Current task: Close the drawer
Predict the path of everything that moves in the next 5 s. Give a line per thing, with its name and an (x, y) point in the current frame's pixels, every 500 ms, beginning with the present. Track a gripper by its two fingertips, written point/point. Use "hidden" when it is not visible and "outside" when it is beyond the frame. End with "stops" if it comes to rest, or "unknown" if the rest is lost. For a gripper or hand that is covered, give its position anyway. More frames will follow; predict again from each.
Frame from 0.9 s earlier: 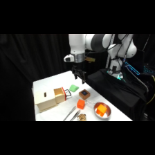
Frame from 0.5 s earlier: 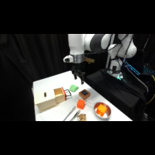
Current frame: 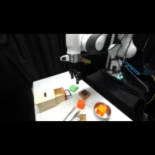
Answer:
wooden drawer with red front and black handle: (60, 95) (60, 95) (60, 95) (60, 95) (60, 95) (60, 95) (60, 95) (59, 95) (57, 96) (55, 97) (52, 98)
gripper: (72, 78)/(77, 83) (69, 82)/(73, 88) (68, 85)/(70, 91) (68, 88)/(70, 95) (68, 90)/(69, 96) (67, 92)/(69, 98) (66, 93)/(68, 100) (66, 94)/(67, 100) (64, 93)/(65, 100) (62, 94)/(63, 101) (58, 95)/(60, 102)

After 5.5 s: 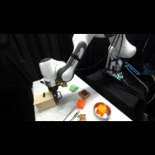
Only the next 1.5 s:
gripper: (56, 95)/(57, 102) (56, 93)/(57, 101) (56, 85)/(57, 91) (58, 76)/(61, 81)

